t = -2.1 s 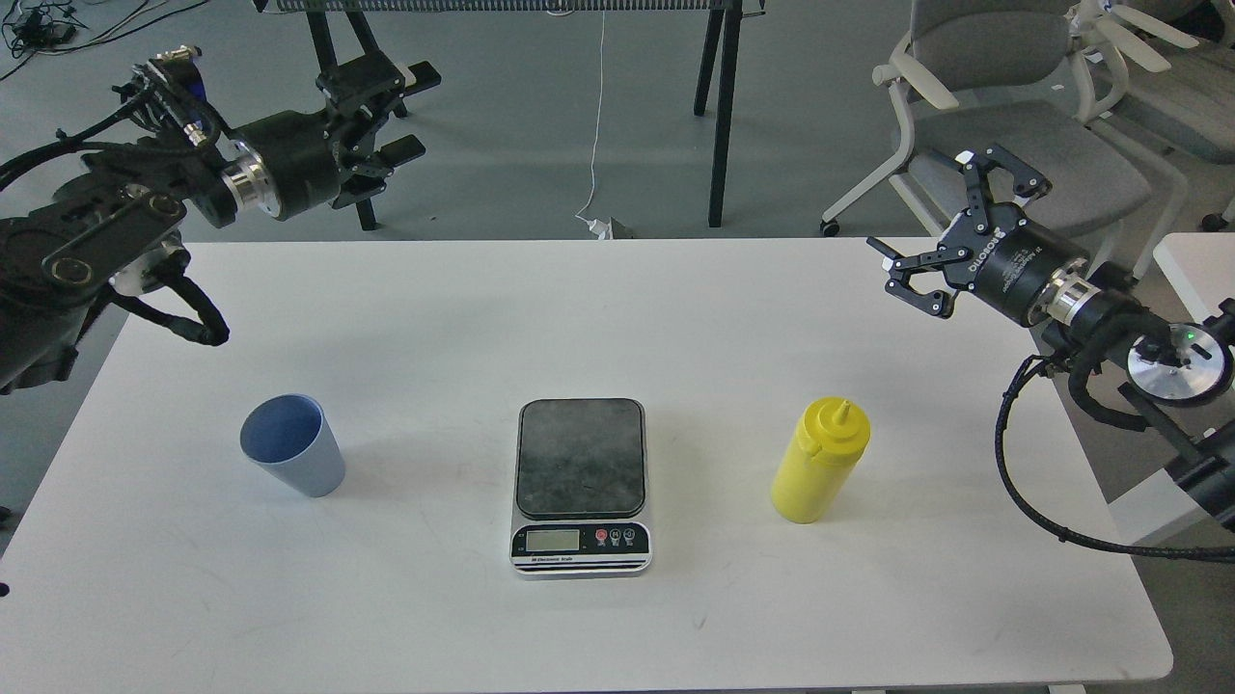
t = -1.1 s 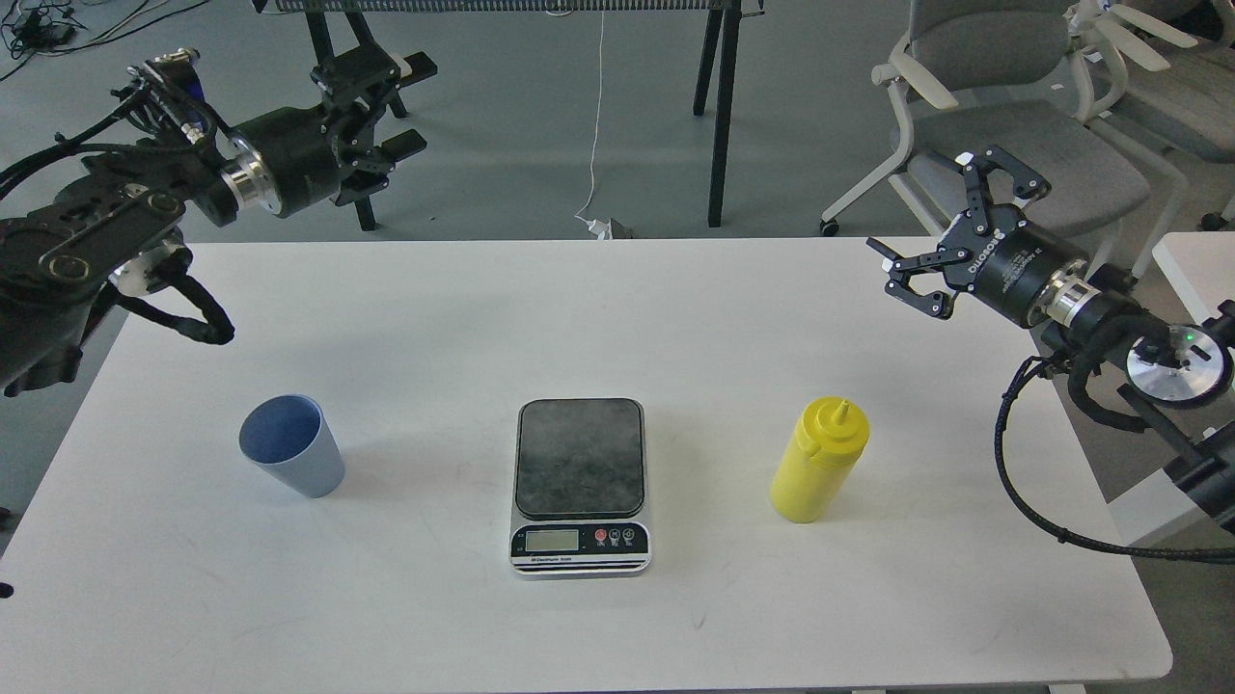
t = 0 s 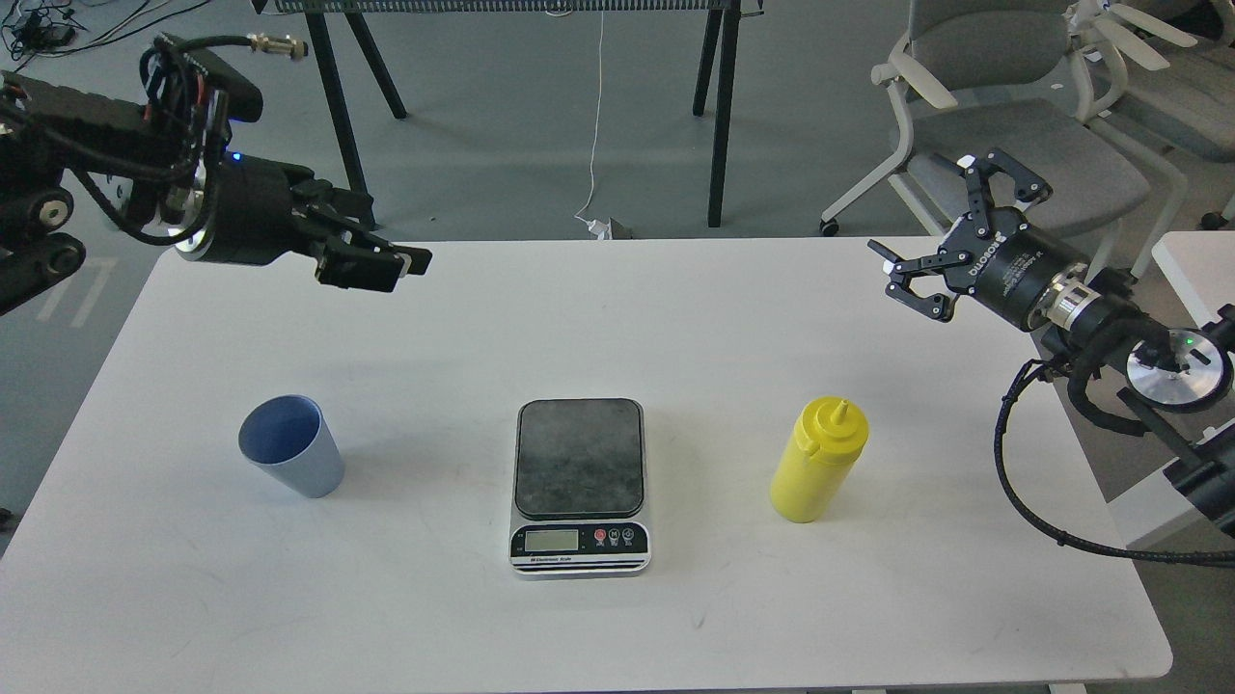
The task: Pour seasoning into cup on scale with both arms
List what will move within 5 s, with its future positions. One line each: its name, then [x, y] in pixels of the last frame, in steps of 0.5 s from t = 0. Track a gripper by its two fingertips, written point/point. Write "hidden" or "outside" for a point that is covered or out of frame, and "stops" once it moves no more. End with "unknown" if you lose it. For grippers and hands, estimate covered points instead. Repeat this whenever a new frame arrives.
blue cup: [293, 445] [293, 445] [293, 445] [293, 445] [293, 445] [293, 445] [294, 445] [301, 441] [322, 435] [377, 392] [594, 361]
robot's left gripper: [430, 263]/[377, 211] [354, 399]/[316, 334] [307, 422]/[269, 356] [273, 429]/[233, 366] [288, 439]/[249, 378] [286, 444]/[250, 389] [297, 436]/[271, 398] [311, 415]/[307, 408] [309, 422]/[308, 420] [348, 375]/[347, 373] [598, 338]/[598, 335]
robot's right gripper: [937, 157]/[879, 235] [939, 168]/[881, 245] [935, 176]/[878, 253] [935, 180]/[878, 256] [939, 183]/[882, 259] [942, 189]/[885, 264] [943, 195]/[886, 270] [947, 201]/[890, 276] stops

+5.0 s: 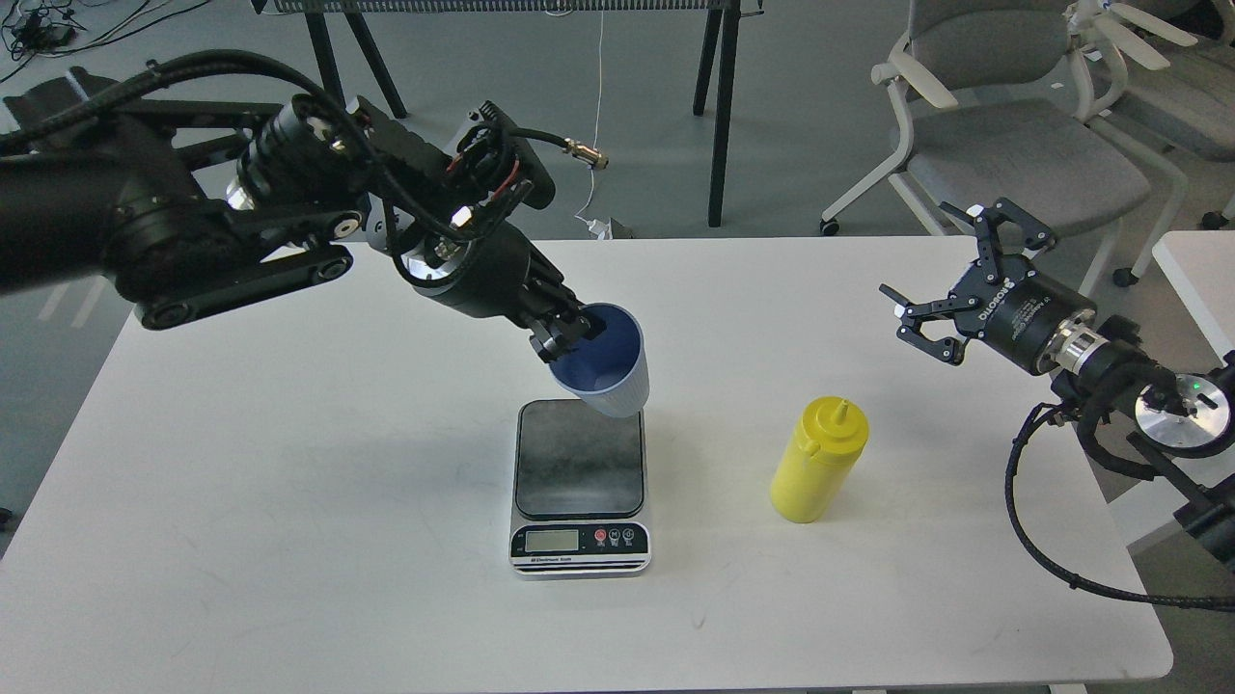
blue cup: [600, 360] [600, 407] [591, 424] stops
robot's left gripper: [602, 340]/[601, 338] [602, 385]/[601, 383] [591, 404]/[590, 401] [585, 408]/[580, 394] [588, 416]/[565, 364] [603, 288]/[553, 243] outside/[413, 23] [376, 44]/[365, 111] [389, 95]/[376, 158] [405, 116]/[391, 176] [403, 135]/[388, 194]
robot's right gripper: [947, 206]/[890, 279] [956, 207]/[899, 280] [956, 215]/[899, 288] [958, 217]/[901, 289] [959, 220]/[902, 292] [967, 209]/[907, 281] [1072, 101]/[991, 187] outside/[1230, 130] [1185, 400]/[1097, 412] [1028, 471]/[956, 500] [932, 443]/[863, 477]

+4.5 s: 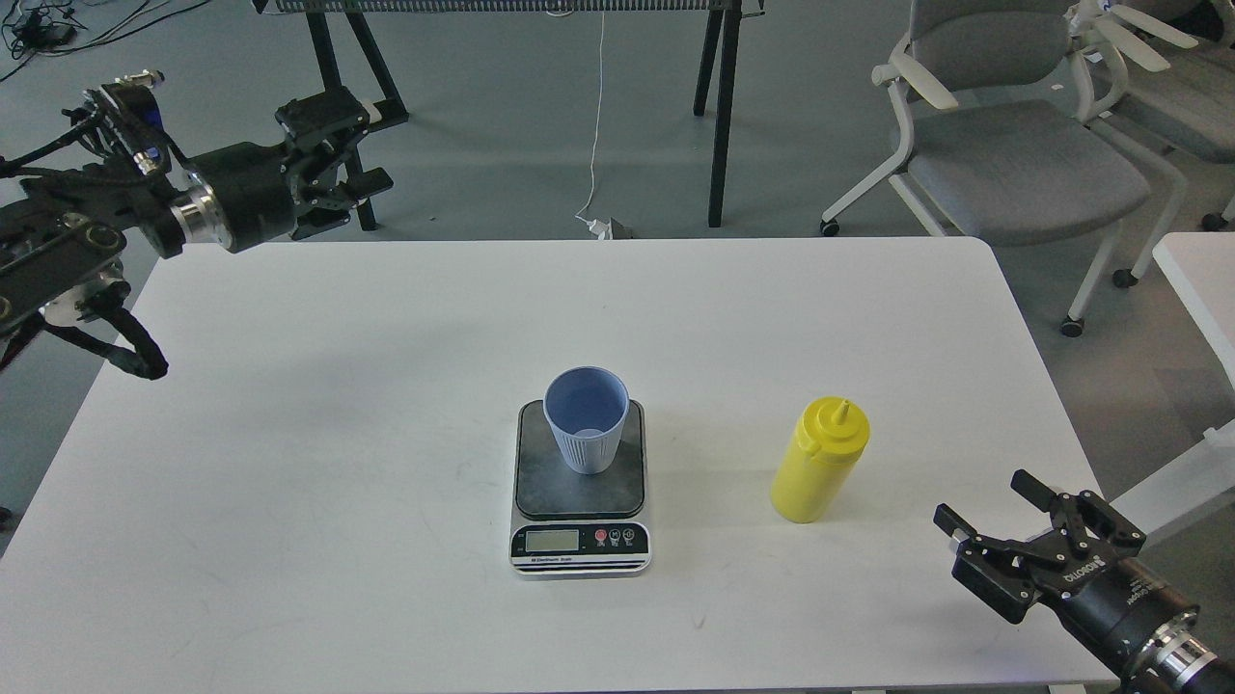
yellow squeeze bottle: [820, 459] [820, 459] [820, 459] [820, 459] [820, 459] [817, 459] [840, 368] [840, 182] [719, 89] [640, 193] [631, 200]
robot's left gripper: [405, 116]/[391, 177] [402, 137]/[387, 196] [407, 142]/[392, 201] [407, 159]/[392, 218] [406, 171]/[391, 229] [406, 176]/[391, 234] [401, 189]/[386, 247] stops
robot's right gripper: [1021, 474]/[949, 504] [927, 442]/[858, 476] [899, 454]/[831, 488] [859, 455]/[793, 491] [860, 441]/[793, 474] [807, 431]/[783, 443] [807, 369]/[805, 370] [854, 64]/[853, 67] [682, 84]/[683, 85] [609, 205]/[610, 206] [590, 227]/[592, 227]

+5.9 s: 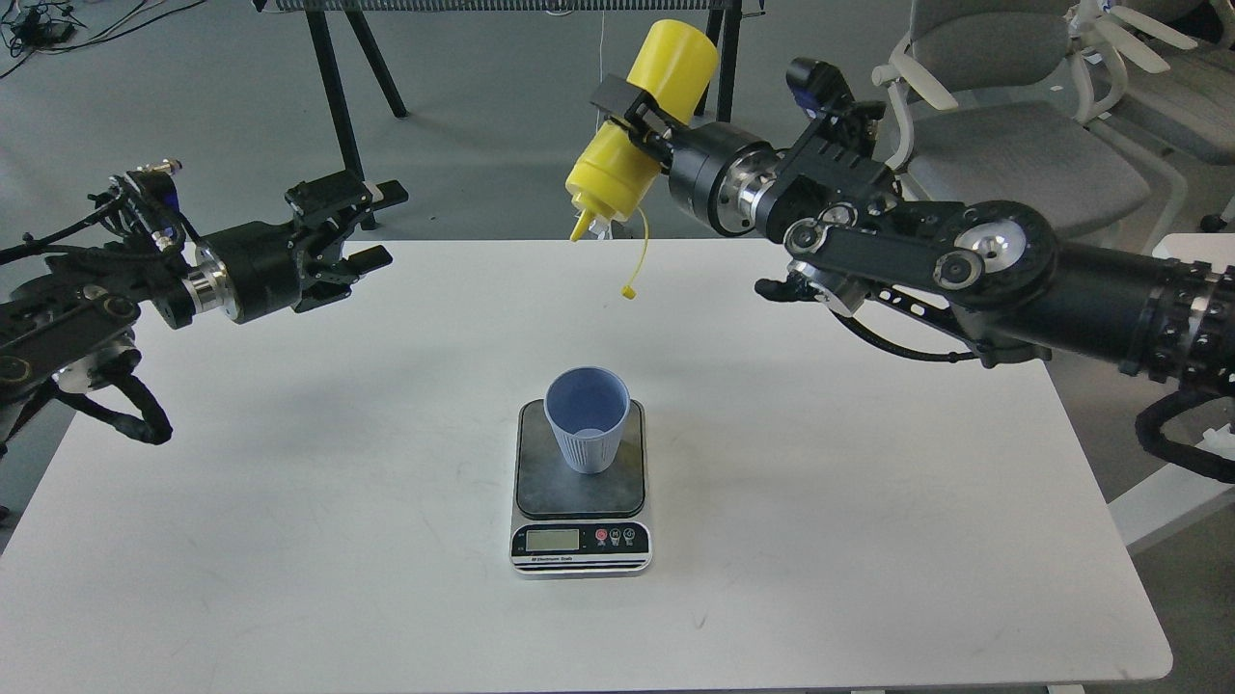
yellow squeeze bottle: [643, 121] [916, 83] [1030, 150] [964, 279] [898, 407] [876, 423] [859, 437] [857, 445] stops
robot's left gripper: [405, 195]/[390, 253] [400, 199]/[385, 255] [401, 201]/[385, 257] [399, 216]/[383, 272] [400, 220]/[384, 276] [403, 222]/[387, 278] [402, 224]/[386, 279] [400, 227]/[383, 283] [399, 227]/[383, 283] [398, 227]/[382, 282] [392, 219]/[378, 276]
robot's right gripper: [619, 106]/[621, 108] outside [1007, 178]/[1005, 179] [932, 317]/[929, 318] [878, 383]/[873, 385] [854, 405]/[831, 414] [880, 406]/[809, 434] [898, 410]/[824, 442] [954, 457]/[876, 492] [1151, 398]/[1052, 433] [1078, 140]/[982, 201]

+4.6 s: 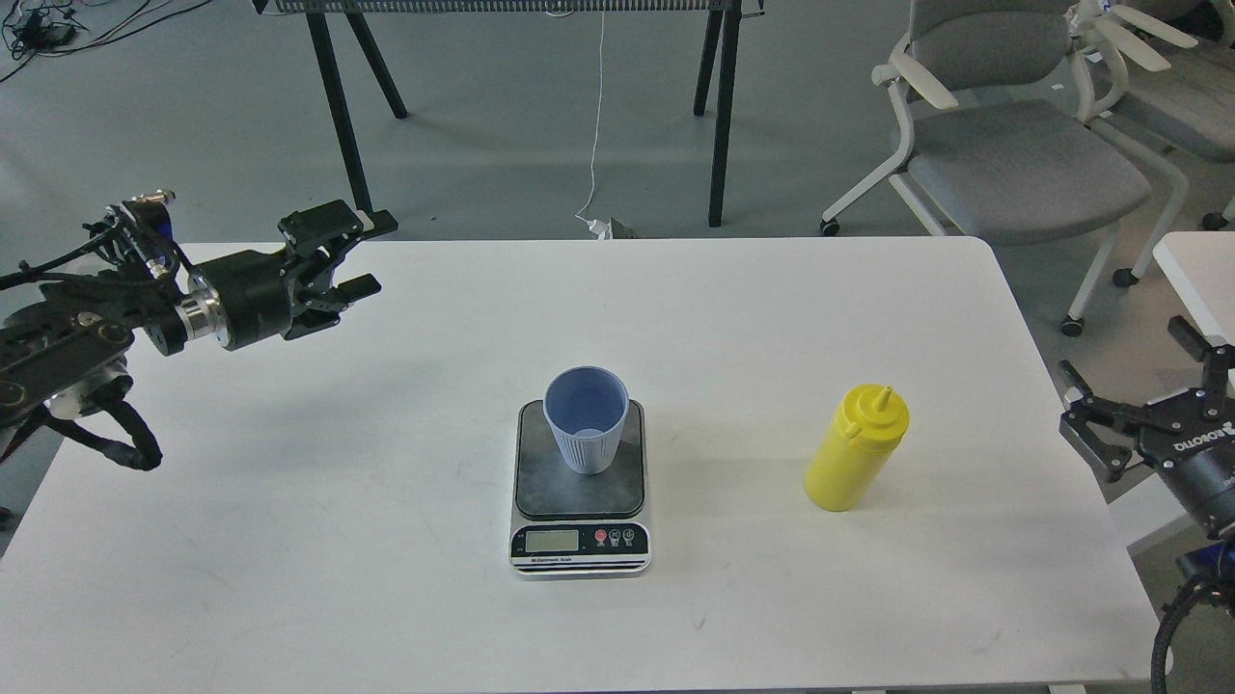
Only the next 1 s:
robot's left gripper: [395, 225]/[379, 281] [385, 213]/[372, 270] [365, 195]/[356, 255]
robot's right gripper: [1178, 319]/[1073, 358] [1039, 125]/[949, 189] [984, 158]/[906, 219]

